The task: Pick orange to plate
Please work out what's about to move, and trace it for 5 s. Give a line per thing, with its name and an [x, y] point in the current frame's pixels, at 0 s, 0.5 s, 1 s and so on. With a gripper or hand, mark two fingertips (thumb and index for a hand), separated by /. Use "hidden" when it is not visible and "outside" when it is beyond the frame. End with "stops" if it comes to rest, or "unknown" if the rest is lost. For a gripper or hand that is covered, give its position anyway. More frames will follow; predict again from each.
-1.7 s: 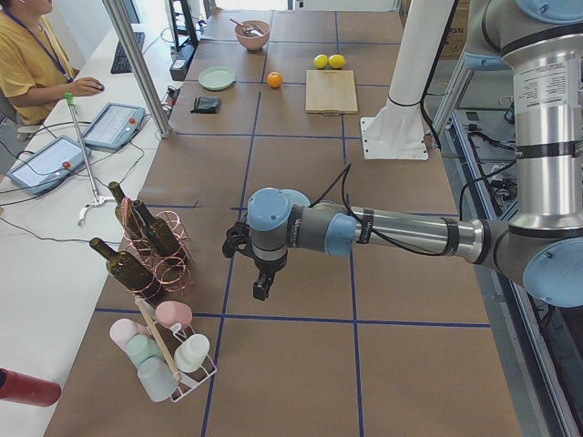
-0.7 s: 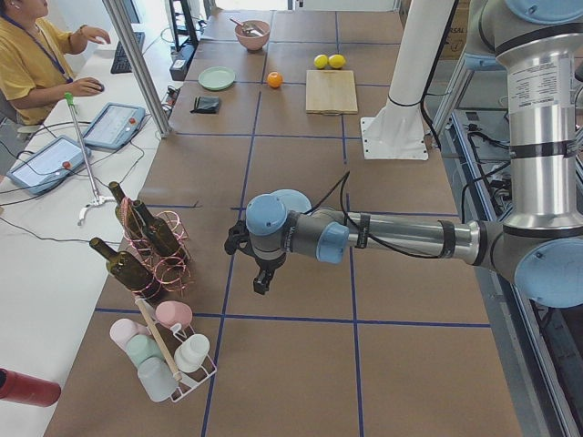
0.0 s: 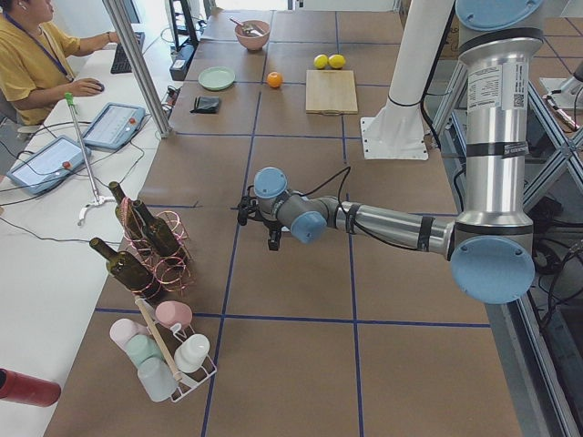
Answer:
light blue plate: [286, 209] [286, 209] [286, 209] [286, 205] [287, 198] [288, 180] [289, 158] [290, 135] [290, 130] stops
robot's left gripper: [276, 246]/[280, 223] [284, 245]/[287, 225] [281, 238]/[284, 223] [281, 235]/[282, 225] [285, 226]/[285, 225] [283, 175]/[283, 174] [292, 142]/[292, 142] [294, 141]/[293, 140] [293, 145]/[290, 129] stops
robot's right gripper: [300, 4]/outside [300, 4]/outside [299, 4]/outside [299, 3]/outside [299, 3]/outside [299, 3]/outside [299, 5]/outside [300, 14]/[297, 9] [299, 32]/[296, 27] [289, 56]/[287, 49] [275, 73]/[274, 64]

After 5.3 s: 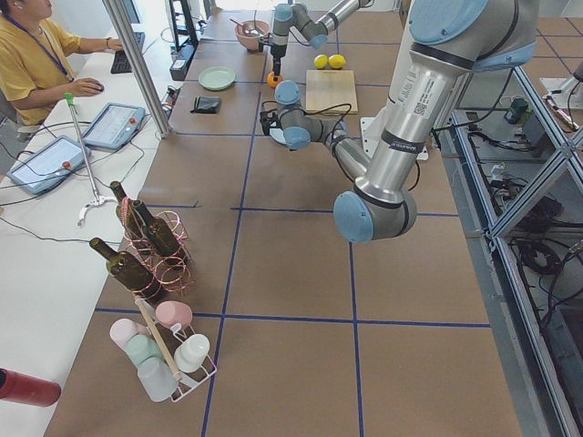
robot's left gripper: [292, 149]/[289, 129] [292, 150]/[288, 131] [292, 150]/[288, 130] [289, 147]/[286, 127] [289, 155]/[290, 133] [287, 158]/[288, 137] [287, 158]/[288, 137] [287, 158]/[288, 136] [287, 158]/[288, 136] [286, 166]/[289, 145] [271, 211]/[282, 189]
robot's right gripper: [274, 78]/[273, 68] [273, 81]/[272, 71] [273, 81]/[272, 72] [272, 81]/[271, 74] [284, 105]/[286, 100] [289, 122]/[292, 116] [284, 125]/[287, 118] [285, 126]/[288, 119] [285, 124]/[288, 117] [282, 100]/[287, 93] [274, 52]/[277, 46]

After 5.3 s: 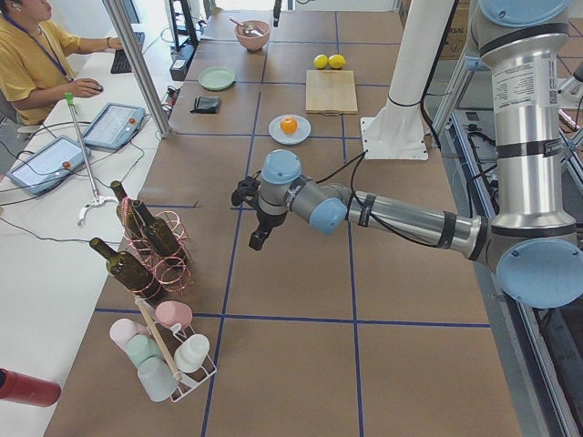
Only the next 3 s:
hand on the left: [92, 83]/[103, 86] [92, 83]/[103, 86] [92, 83]/[103, 86] [92, 82]/[103, 85] [89, 81]/[99, 83] [83, 77]/[91, 76] [71, 65]/[77, 62]
hand on the right: [116, 48]/[124, 47] [116, 48]/[124, 47] [116, 48]/[124, 47] [116, 48]/[124, 47] [115, 48]/[122, 45] [105, 51]/[111, 47] [81, 60]/[85, 55]
robot's left gripper: [257, 248]/[274, 226] [259, 283]/[274, 255] [269, 286]/[281, 256] [251, 282]/[266, 254] [249, 280]/[266, 253] [248, 278]/[266, 251] [244, 268]/[263, 242]
robot's right gripper: [275, 24]/[276, 18] [290, 2]/outside outside outside outside stops

